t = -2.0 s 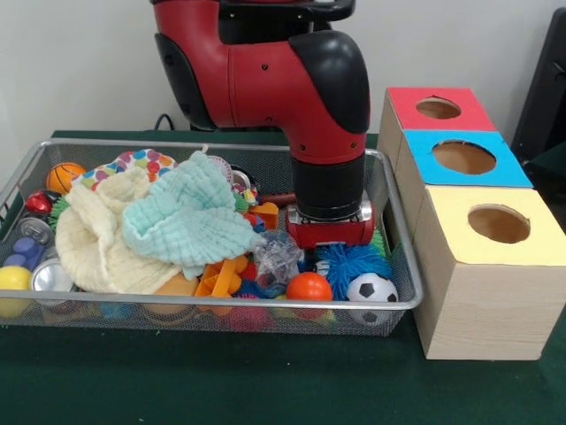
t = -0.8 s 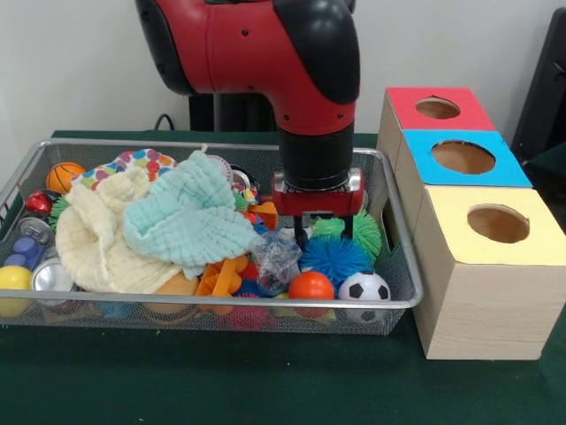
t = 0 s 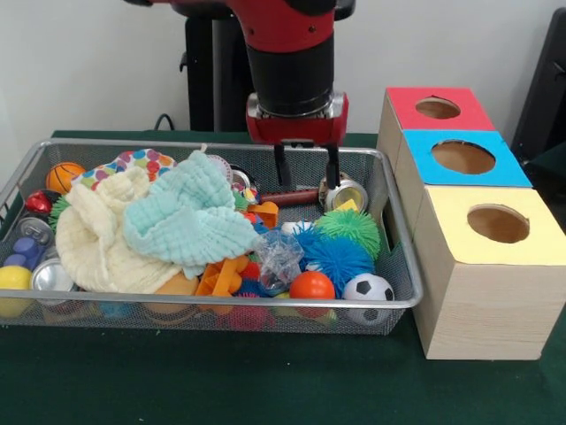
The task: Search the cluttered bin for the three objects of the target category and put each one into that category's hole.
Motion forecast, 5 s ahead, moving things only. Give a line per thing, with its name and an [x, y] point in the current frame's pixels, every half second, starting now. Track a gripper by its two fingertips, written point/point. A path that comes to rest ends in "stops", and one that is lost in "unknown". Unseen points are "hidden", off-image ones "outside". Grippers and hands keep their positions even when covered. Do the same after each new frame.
mint green cloth: [188, 217] [188, 217] [188, 217] [186, 218] [190, 219] [193, 220] [193, 220] [201, 224] [223, 221] [261, 222] [323, 224]
crushed clear plastic bottle: [278, 260] [278, 260] [278, 260] [278, 260] [278, 260] [278, 260] [278, 260] [281, 258] [299, 258] [313, 258] [329, 263]
gripper: [321, 186]/[287, 186] [299, 176]/[263, 176] [225, 206]/[190, 203] [174, 240]/[139, 236] [170, 256]/[136, 252] [162, 257]/[162, 257] [162, 258]/[162, 258] [185, 257]/[185, 257] [277, 241]/[277, 241] [359, 230]/[359, 230] [414, 216]/[414, 216]

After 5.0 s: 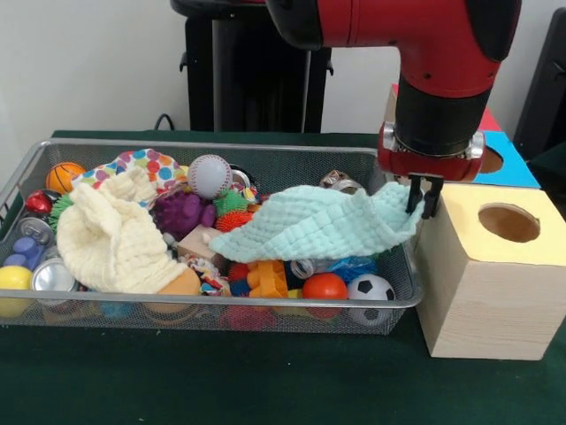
mint green cloth: [323, 224] [320, 224] [320, 225] [310, 233] [303, 237] stops
gripper: [414, 216]/[414, 216] [408, 214]/[408, 214] [407, 217]/[407, 217] [405, 234]/[371, 226] [403, 235]/[368, 227] [378, 219]/[343, 210] [273, 187]/[239, 176] [148, 150]/[122, 137] [114, 169]/[89, 156] [146, 202]/[119, 190] [172, 226]/[144, 217]

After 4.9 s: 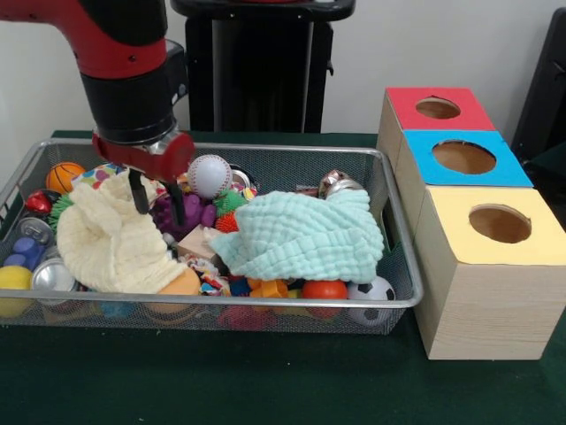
pale yellow cloth: [114, 237] [114, 237] [114, 237] [114, 237] [109, 237] [97, 237] [93, 238] [91, 238] stops
toy hamburger: [170, 295] [170, 295] [170, 295] [170, 295] [166, 293] [158, 288] [157, 288] [157, 289] [156, 289] [151, 288] [142, 289]
gripper: [168, 223]/[140, 213] [194, 235]/[167, 227] [202, 233]/[174, 226] [193, 235]/[166, 228] [175, 266]/[149, 258] [182, 289]/[155, 281] [182, 285]/[154, 281] [181, 281]/[154, 283] [181, 279]/[154, 281] [172, 276]/[142, 280] [121, 269]/[85, 271]

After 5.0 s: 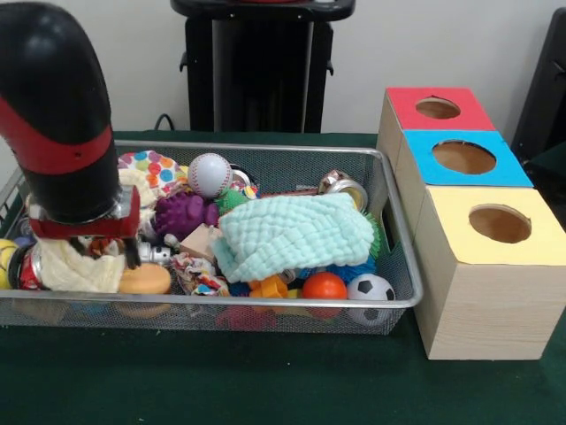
pale yellow cloth: [89, 235] [62, 237] [53, 236] [50, 244] [67, 243] [87, 253] [98, 260] stops
toy hamburger: [142, 289] [158, 287] stops
gripper: [113, 268]/[76, 270] [51, 248]/[10, 246] [39, 251]/outside [52, 289]/[11, 288] [92, 269]/[53, 269] [210, 224]/[172, 228] [262, 209]/[225, 214] [240, 206]/[204, 208] [218, 208]/[183, 209] [214, 222]/[180, 223] [208, 245]/[176, 245]

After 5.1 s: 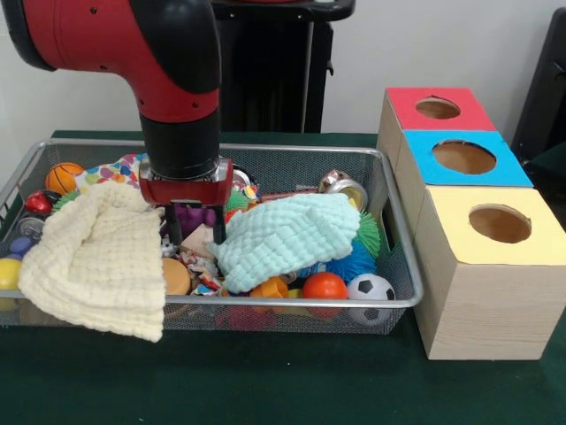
pale yellow cloth: [98, 260] [98, 260] [94, 259] [84, 258] [77, 258] [69, 258] [61, 258] [60, 258] [60, 258] [60, 261] [44, 256]
toy hamburger: [160, 287] [160, 287] [157, 289] [147, 293] [139, 295] [127, 294] [123, 295] [126, 295] [126, 295] [123, 292] [126, 288]
gripper: [208, 245]/[176, 245] [208, 245]/[176, 244] [191, 257]/[159, 255] [167, 301]/[136, 298] [166, 300]/[135, 297] [154, 295]/[124, 292] [154, 287]/[125, 288] [159, 284]/[132, 288] [156, 283]/[128, 287] [141, 283]/[108, 286] [94, 252]/[55, 252]

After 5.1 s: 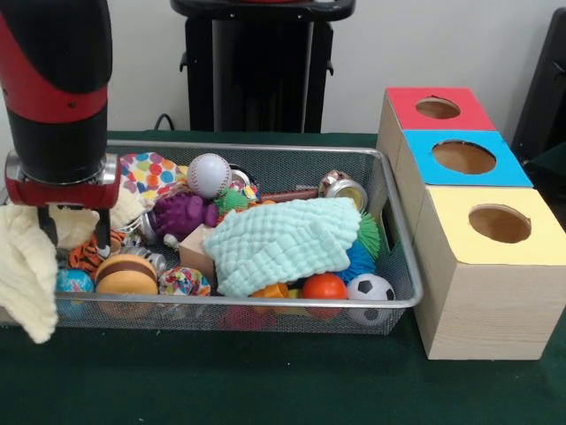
mint green cloth: [279, 243] [279, 243] [279, 243] [279, 243] [279, 243] [279, 243] [279, 243] [279, 243] [279, 243] [279, 243] [292, 237]
pale yellow cloth: [40, 254] [48, 270] [50, 270] [50, 271] [51, 273] [51, 274] [55, 274] [62, 275] [106, 266] [189, 251] [271, 212]
toy hamburger: [127, 287] [127, 287] [127, 287] [127, 287] [129, 288] [134, 290] [138, 290] [145, 290] hidden [148, 292] [148, 292]
gripper: [89, 248]/[49, 248] [91, 239]/[51, 239] [94, 242]/[55, 241] [94, 243]/[55, 242] [106, 257]/[69, 257] [86, 270]/[86, 270] [92, 273]/[92, 273] [108, 267]/[108, 267] [165, 238]/[165, 238] [240, 189]/[240, 189] [328, 157]/[328, 157]

